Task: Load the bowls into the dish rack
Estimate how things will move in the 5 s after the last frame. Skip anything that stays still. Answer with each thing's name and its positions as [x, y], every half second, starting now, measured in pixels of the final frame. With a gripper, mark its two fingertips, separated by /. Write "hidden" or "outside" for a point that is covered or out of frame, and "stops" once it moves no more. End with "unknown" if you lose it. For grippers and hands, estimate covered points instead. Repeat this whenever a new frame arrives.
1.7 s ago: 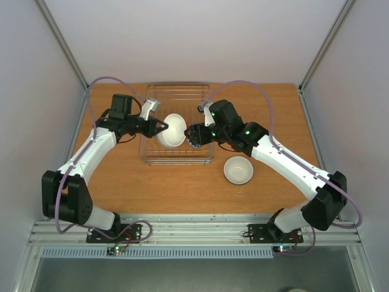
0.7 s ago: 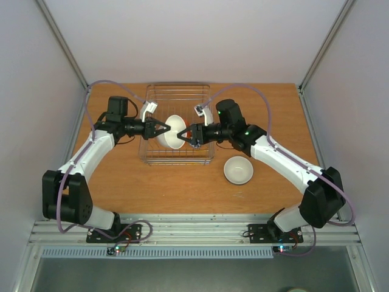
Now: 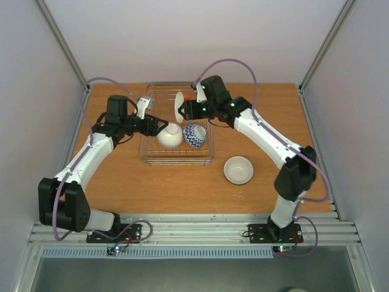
orange bowl with white inside: [182, 107] hidden hidden [196, 106] hidden [191, 108] stops
robot's left gripper: [157, 118]/[167, 123] [149, 117]/[162, 121] [150, 118]/[162, 122] [151, 120]/[163, 123] [152, 120]/[164, 124] [152, 121]/[164, 124] [152, 120]/[164, 123] [153, 120]/[165, 124] [157, 122]/[168, 126] stops
robot's right gripper: [180, 115]/[190, 105] [191, 110]/[200, 99] [196, 111]/[202, 99] [196, 112]/[200, 100] [195, 115]/[202, 98] [191, 120]/[199, 103] [184, 113]/[193, 94] [220, 127]/[232, 115] [246, 172]/[257, 164] [246, 181]/[256, 175] [250, 177]/[253, 175]

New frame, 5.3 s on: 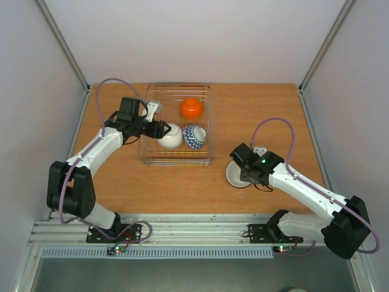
beige bowl with white inside: [240, 173] [236, 154] [206, 132] [188, 125] [183, 130] [182, 136] [180, 142] [180, 146] [180, 145] [184, 138] [181, 116]
robot's left gripper: [159, 124]/[171, 129] [162, 120]/[174, 126] [174, 127]/[182, 134] [174, 128]/[181, 135] [174, 129]/[180, 134] [173, 129]/[174, 130] [180, 138]/[180, 138] [179, 141]/[179, 142] [178, 140]/[178, 141] [175, 128]/[181, 136] [162, 119]/[172, 126]
robot's right gripper: [254, 173]/[254, 173] [252, 153]/[253, 153] [220, 126]/[221, 126] [199, 121]/[200, 120] [195, 123]/[196, 122] [189, 129]/[192, 125] [188, 145]/[202, 123] [182, 158]/[192, 137] [182, 156]/[189, 142] [183, 146]/[191, 132] [181, 126]/[189, 112]

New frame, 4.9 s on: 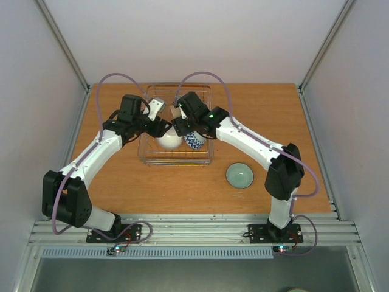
beige bowl with white inside: [181, 116] hidden hidden [169, 99] [170, 101] [171, 103] [171, 104] hidden hidden [171, 106] [171, 106]
robot's left gripper: [162, 119]/[172, 125] [160, 118]/[171, 125] [156, 118]/[167, 124] [153, 116]/[165, 122] [152, 117]/[165, 123] [152, 117]/[164, 123] [153, 116]/[165, 122] [154, 114]/[166, 121] [158, 114]/[170, 120] [157, 120]/[169, 126] [158, 122]/[169, 127]
robot's right gripper: [178, 128]/[186, 113] [181, 122]/[188, 108] [174, 114]/[179, 100] [166, 106]/[170, 92] [171, 110]/[172, 96] [171, 112]/[172, 94] [167, 113]/[170, 94] [164, 114]/[168, 94] [179, 108]/[188, 87] [218, 133]/[232, 116] [246, 177]/[262, 168]

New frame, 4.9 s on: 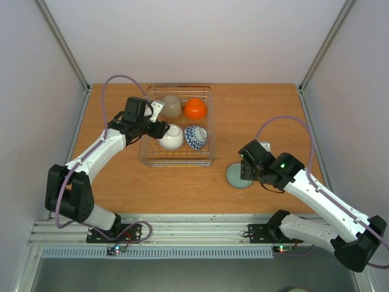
pale green bowl: [239, 175] [239, 175] [239, 175] [235, 174] [229, 147] [205, 129] [194, 132] [189, 138] [191, 147] [188, 149] [187, 147]
robot's left gripper: [158, 121]/[169, 127] [159, 123]/[170, 128] [159, 123]/[170, 129] [159, 123]/[170, 129] [179, 128]/[190, 139] [182, 129]/[193, 142] [180, 128]/[191, 140] [182, 127]/[182, 127] [188, 143]/[188, 143] [183, 140]/[184, 141] [182, 140]/[182, 140]
robot's right gripper: [245, 173]/[261, 164] [248, 188]/[261, 182] [246, 186]/[254, 183] [250, 181]/[250, 181] [244, 142]/[244, 141] [219, 126]/[219, 125] [204, 128]/[204, 127] [204, 133]/[204, 132] [203, 134]/[219, 118] [192, 157]/[201, 140] [190, 163]/[196, 146]

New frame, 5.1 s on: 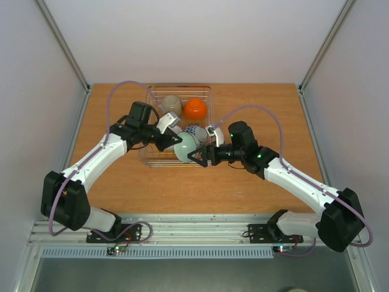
pale green bowl: [187, 147] [188, 148] [188, 142] [188, 129] [190, 114] [186, 114] [179, 116] hidden hidden [179, 123] [179, 123]
robot's left gripper: [182, 139]/[182, 140] [183, 141]/[184, 141] [184, 141]/[184, 141] [182, 137]/[186, 144] [165, 121]/[176, 130] [164, 120]/[175, 128] [164, 121]/[175, 129] [164, 120]/[175, 128] [164, 120]/[175, 129] [166, 118]/[177, 127] [166, 118]/[177, 127]
robot's right gripper: [190, 162]/[196, 145] [192, 161]/[202, 141] [189, 157]/[196, 141] [190, 152]/[196, 139] [185, 120]/[194, 107] [182, 119]/[188, 106] [180, 119]/[184, 105] [183, 120]/[185, 106] [180, 125]/[184, 108] stops

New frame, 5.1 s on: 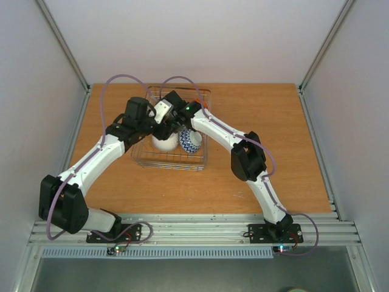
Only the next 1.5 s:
robot's left gripper: [166, 117]/[177, 126] [163, 115]/[174, 124] [155, 113]/[168, 122] [129, 107]/[144, 112]
robot's right gripper: [178, 126]/[183, 109] [190, 128]/[199, 109] [215, 147]/[229, 127] [229, 157]/[246, 139]

